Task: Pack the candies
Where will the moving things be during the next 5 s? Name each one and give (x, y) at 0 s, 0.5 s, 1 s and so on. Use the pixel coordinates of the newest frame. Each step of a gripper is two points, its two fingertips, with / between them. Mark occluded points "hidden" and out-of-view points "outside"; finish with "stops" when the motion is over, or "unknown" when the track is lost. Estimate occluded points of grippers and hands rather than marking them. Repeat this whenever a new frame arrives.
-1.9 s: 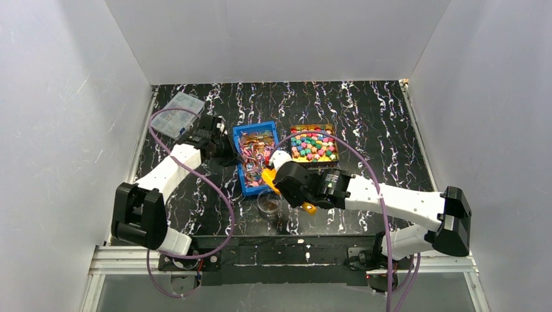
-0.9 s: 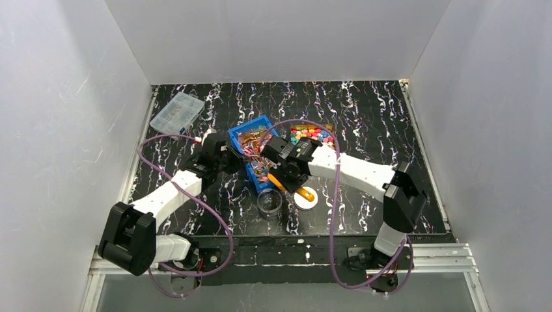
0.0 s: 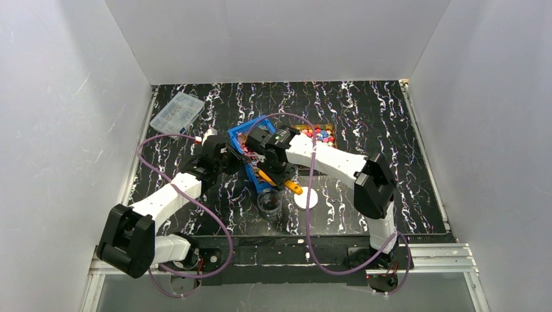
orange scoop: (277, 178) (268, 173) (265, 170) (264, 169) (267, 169) (271, 171) (276, 174) (281, 181) (289, 198) (296, 216) (298, 226)
robot's left gripper: (248, 160)/(249, 160) (248, 162)/(249, 161) (247, 164)/(248, 163) (247, 167)/(248, 166) (247, 168)/(249, 167) (244, 170)/(256, 166) (241, 166)/(258, 161) (234, 168)/(255, 166) (226, 180)/(248, 181) (221, 187)/(243, 191) (220, 187)/(242, 192)
robot's right gripper: (281, 187)/(286, 182) (274, 181)/(280, 177) (264, 175)/(270, 171) (263, 173)/(268, 170) (267, 175)/(273, 172) (272, 177)/(278, 173) (275, 179)/(281, 175) (281, 189)/(287, 184) (291, 212)/(296, 206) (302, 228)/(307, 222) (301, 233)/(307, 227)

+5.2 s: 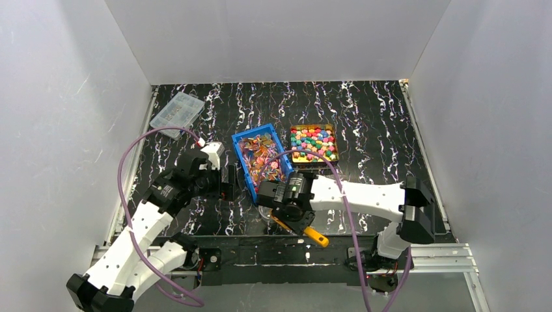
orange scoop: (297, 227) (293, 226) (289, 224) (288, 222) (288, 220) (288, 218) (291, 213) (293, 211) (289, 216) stops
robot's left gripper: (220, 187)/(242, 192) (218, 187)/(240, 192) (217, 186)/(239, 192) (218, 187)/(240, 194) (218, 187)/(241, 195) (219, 187)/(241, 195) (222, 189)/(244, 197) (231, 186)/(251, 192) (237, 193)/(256, 197) stops
robot's right gripper: (300, 234)/(305, 227) (297, 234)/(302, 227) (292, 234)/(298, 228) (289, 232)/(296, 228) (289, 227)/(297, 224) (288, 226)/(296, 224) (293, 220)/(300, 217) (294, 222)/(299, 216) (291, 224)/(295, 217) (290, 224)/(293, 215) (292, 219)/(296, 211)

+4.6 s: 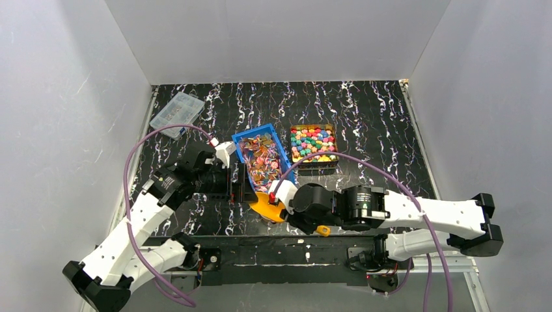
orange scoop: (287, 215) (289, 212) (290, 210) (290, 205) (294, 197) (296, 196) (298, 196) (298, 197) (292, 197) (290, 187) (284, 182)
robot's left gripper: (237, 196)/(257, 199) (239, 195)/(259, 197) (238, 191)/(259, 193) (234, 174)/(257, 177) (232, 162)/(253, 160) (238, 161)/(250, 157) (244, 163)/(247, 162) (245, 162)/(247, 161) (244, 166)/(246, 165) stops
robot's right gripper: (290, 224)/(293, 215) (292, 219)/(296, 211) (287, 215)/(291, 207) (291, 214)/(296, 206) (294, 203)/(300, 197) (294, 203)/(301, 197) (294, 203)/(301, 197) (296, 204)/(302, 199) (290, 204)/(297, 199) (294, 197)/(301, 193) (290, 193)/(296, 189)

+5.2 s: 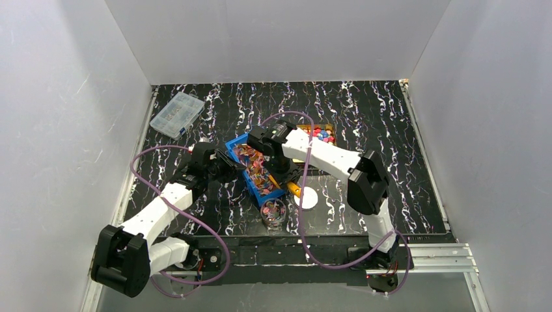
orange scoop: (281, 180) (278, 176) (276, 173) (279, 175) (286, 184) (293, 193) (296, 208) (296, 219) stops
robot's left gripper: (244, 169)/(246, 168) (245, 169)/(246, 168) (245, 169)/(246, 168) (245, 168)/(247, 167) (242, 167)/(251, 161) (238, 166)/(255, 160) (230, 172)/(251, 170) (224, 181)/(245, 182) (222, 186)/(244, 188) stops
robot's right gripper: (287, 191)/(293, 187) (281, 184)/(287, 180) (278, 182)/(283, 178) (280, 183)/(286, 179) (285, 187)/(291, 183) (291, 193)/(296, 188) (292, 200)/(298, 195) (297, 221)/(302, 215) (304, 233)/(309, 227) (299, 232)/(304, 226) (298, 232)/(303, 225)

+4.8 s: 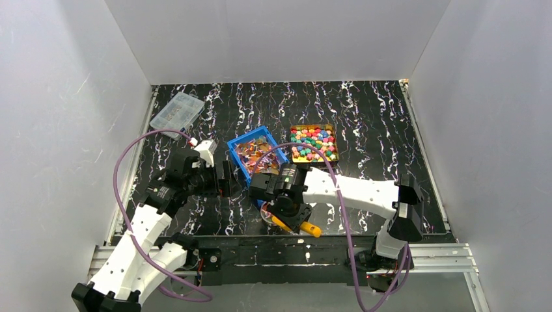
blue bin of lollipops: (262, 165) (262, 165) (262, 165) (262, 165) (262, 165) (263, 165) (264, 165) (262, 162) (252, 153) (242, 143) (238, 140)
orange scoop: (293, 221) (294, 218) (297, 211) (308, 191) (320, 170) (321, 166) (323, 168) (324, 172) stops
robot's left gripper: (220, 185)/(241, 188) (220, 187)/(242, 189) (221, 187)/(242, 191) (222, 189)/(243, 191) (229, 186)/(250, 186) (239, 184)/(254, 180) (249, 174)/(251, 173) (244, 167)/(246, 166) (235, 155)/(237, 155) (220, 144)/(222, 143) (213, 144)/(224, 139)
robot's right gripper: (297, 231)/(303, 225) (296, 229)/(303, 223) (297, 218)/(304, 214) (303, 193)/(310, 187) (319, 172)/(326, 167) (320, 170)/(328, 166) (323, 176)/(331, 173) stops

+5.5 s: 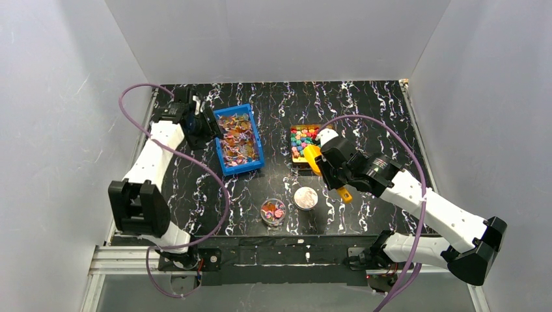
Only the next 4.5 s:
tin tray of colorful candies: (314, 145) (314, 145) (314, 145) (314, 145) (314, 145) (311, 148) (304, 157) (299, 165) stops
orange scoop: (326, 172) (329, 171) (334, 168) (337, 168) (338, 169) (337, 170) (334, 172) (331, 172) stops
robot's left gripper: (208, 145)/(223, 139) (236, 153)/(252, 149) (267, 158)/(283, 156) (281, 153)/(296, 152) (288, 150)/(292, 150) (289, 152)/(290, 152) (279, 164)/(279, 164) (273, 172)/(276, 172) (260, 162)/(275, 164) (236, 179)/(255, 182)
robot's right gripper: (325, 179)/(332, 175) (328, 178)/(335, 174) (333, 175)/(340, 171) (336, 174)/(344, 171) (335, 176)/(343, 173) (334, 178)/(342, 175) (332, 179)/(339, 175) (329, 178)/(335, 173) stops

